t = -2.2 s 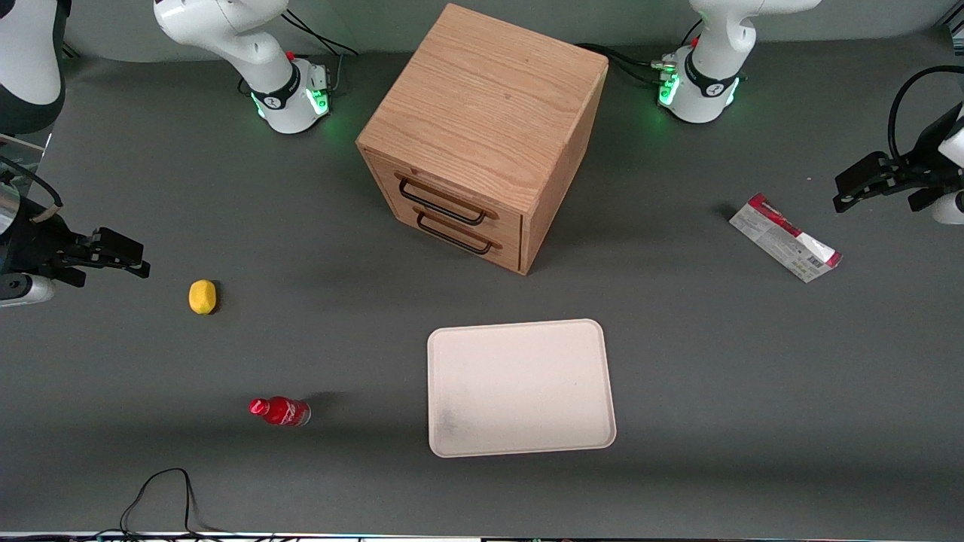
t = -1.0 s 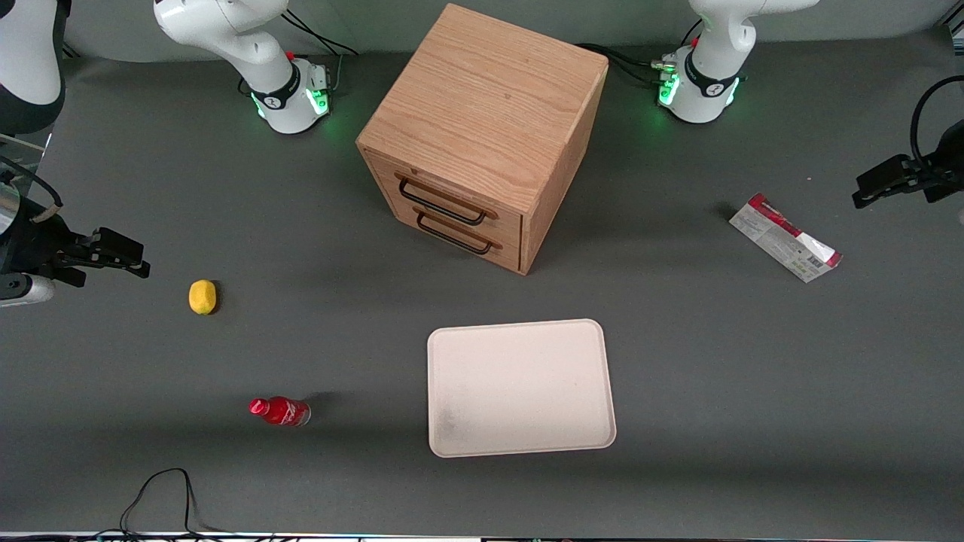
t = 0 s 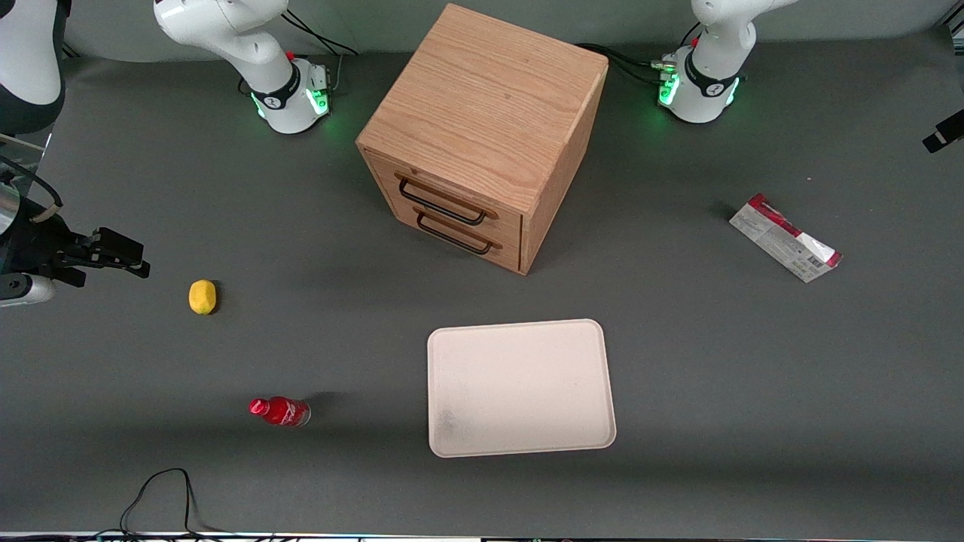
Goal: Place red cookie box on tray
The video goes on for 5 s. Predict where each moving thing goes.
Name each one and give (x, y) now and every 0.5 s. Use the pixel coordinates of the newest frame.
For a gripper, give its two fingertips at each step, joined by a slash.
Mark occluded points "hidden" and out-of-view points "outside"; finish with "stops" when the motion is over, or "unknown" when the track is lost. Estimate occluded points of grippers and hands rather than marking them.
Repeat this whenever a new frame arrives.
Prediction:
red and white cookie box: (785, 238) (785, 238) (785, 238) (785, 238) (785, 238) (785, 238) (784, 239) (783, 240) (793, 237) (846, 211) (906, 186)
gripper: (929, 147)/outside (903, 160)/(951, 131) (901, 171)/(933, 132) (853, 210)/(880, 176) (818, 236)/(841, 205) (793, 251)/(813, 223) (781, 257)/(800, 230) (782, 248)/(788, 239) (789, 242)/(789, 241) (842, 216)/(843, 215) (925, 181)/(926, 180)

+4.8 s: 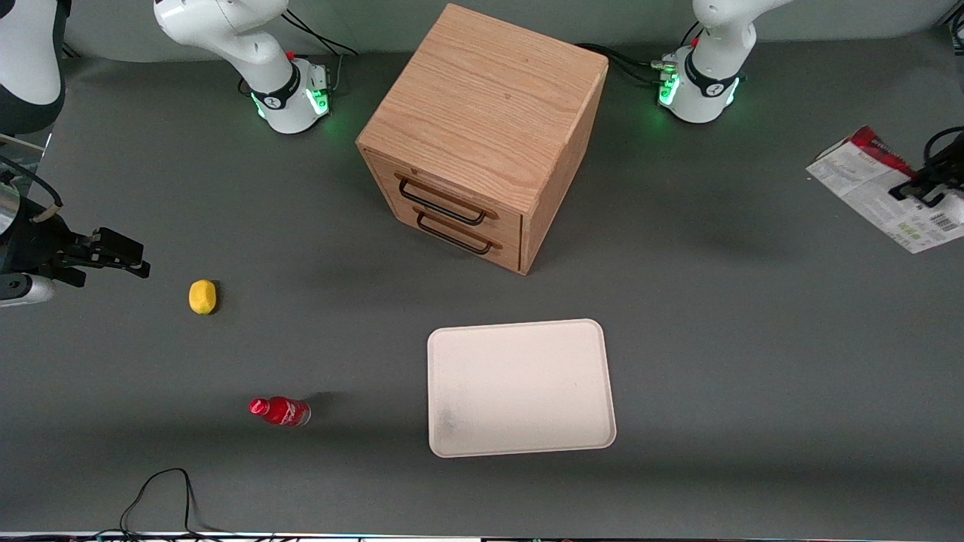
red and white cookie box: (890, 190) (928, 182) (859, 235) (745, 272) (655, 291) (618, 307) (601, 347) (589, 373) stops
gripper: (894, 195)/(895, 193) (939, 184)/(940, 182) (852, 242)/(854, 241) (740, 278)/(742, 278) (641, 297)/(643, 297) (614, 312)/(616, 312) (593, 356)/(595, 356) (585, 378)/(587, 378) (583, 381)/(591, 381) (570, 384)/(612, 380) (596, 346)/(651, 339)

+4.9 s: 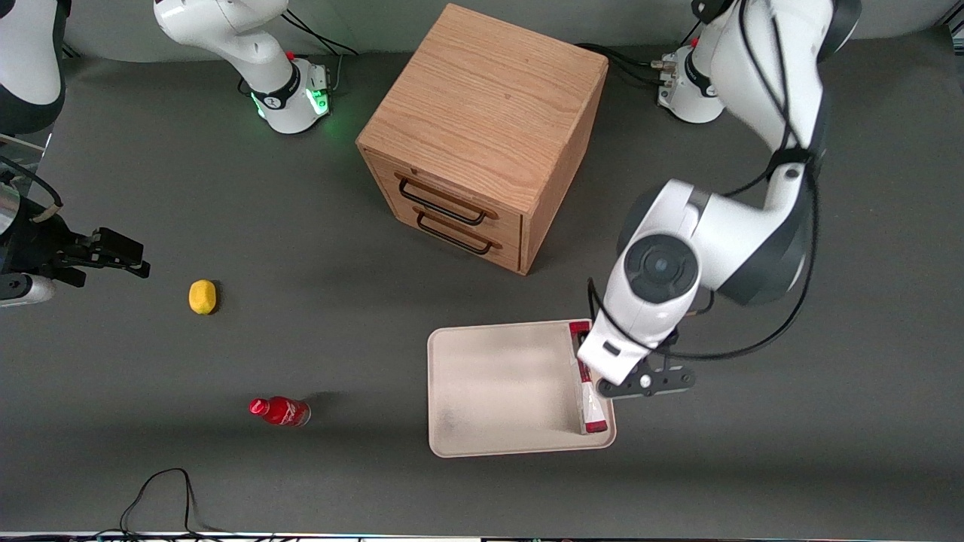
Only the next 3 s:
gripper: (593, 353)/(646, 346) (621, 273)/(686, 264) (663, 239)/(732, 227) (773, 232)/(842, 227) (851, 226)/(921, 221) (847, 221)/(916, 216) (835, 207)/(903, 201)

